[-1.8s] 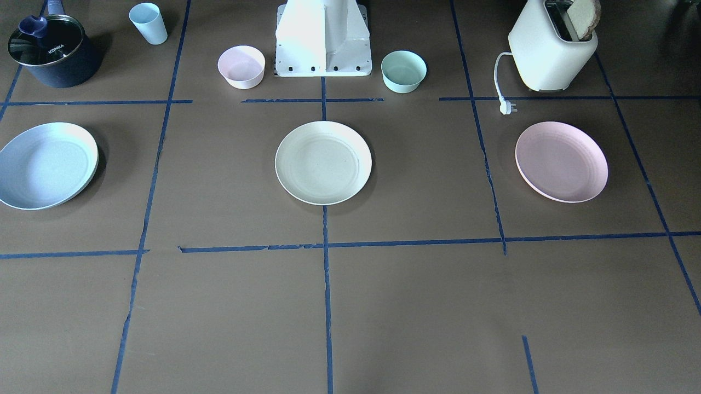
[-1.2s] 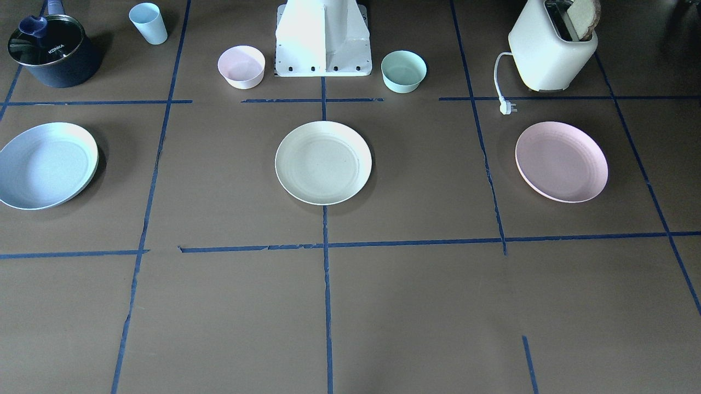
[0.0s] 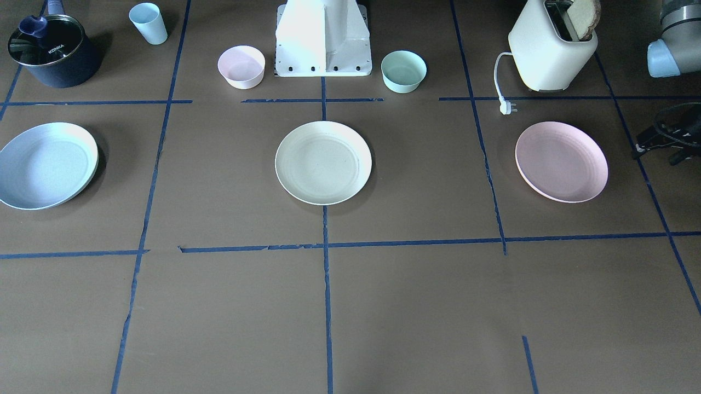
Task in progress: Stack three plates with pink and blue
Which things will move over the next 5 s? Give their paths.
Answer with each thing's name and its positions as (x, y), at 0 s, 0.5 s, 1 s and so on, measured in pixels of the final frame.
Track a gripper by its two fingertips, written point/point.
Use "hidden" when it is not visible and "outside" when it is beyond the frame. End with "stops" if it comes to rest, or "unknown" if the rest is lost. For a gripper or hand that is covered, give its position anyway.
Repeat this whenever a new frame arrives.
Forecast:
pink plate: (561, 162) (561, 161) (561, 160) (561, 159) (546, 156) (482, 154) (408, 153) (347, 153) (337, 156) (327, 159) (322, 161)
robot's left gripper: (667, 163)/(632, 158) (627, 163)/(596, 159) (614, 162)/(588, 158) (598, 161)/(595, 161) (590, 159)/(588, 159) (555, 159)/(554, 159) (462, 150)/(461, 150) (383, 145)/(381, 145) (370, 145)/(367, 145) (433, 158)/(402, 154) (594, 149)/(554, 138)

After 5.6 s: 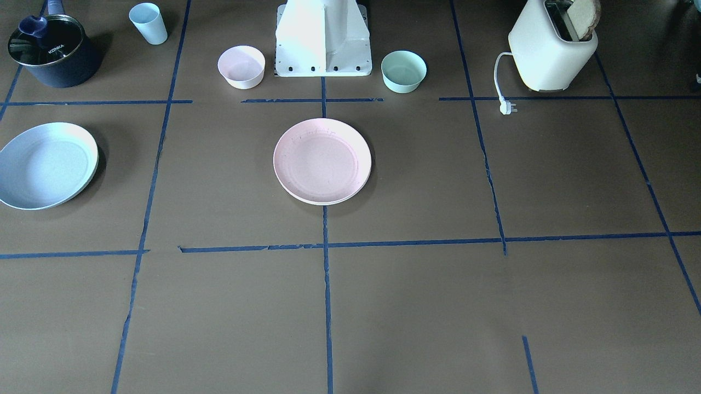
light blue plate: (46, 165) (46, 165) (46, 165) (46, 165) (56, 162) (67, 158) (129, 164) (243, 161) (313, 154) (323, 156) (323, 159)
robot's right gripper: outside outside (8, 159)/outside (23, 161)/outside (25, 160)/(13, 161) (29, 158)/(26, 158) (79, 160)/(77, 161) (199, 157)/(197, 157) (278, 141)/(276, 141) (285, 140)/(275, 140) (253, 159)/(217, 157)

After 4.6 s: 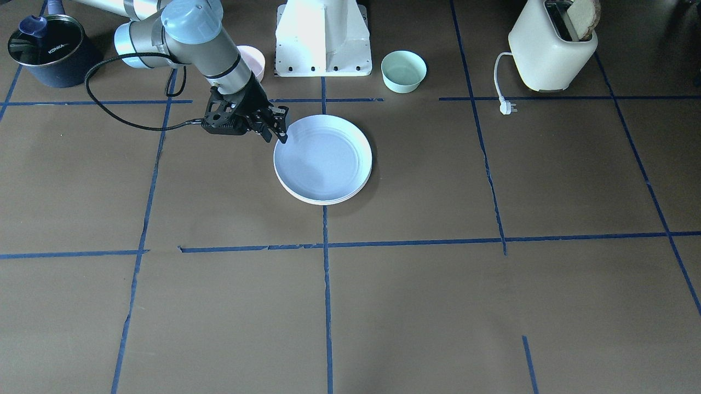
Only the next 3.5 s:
robot's right gripper: (284, 142)/(271, 141) (237, 165)/(199, 163) (69, 183)/(18, 189) outside outside outside stops

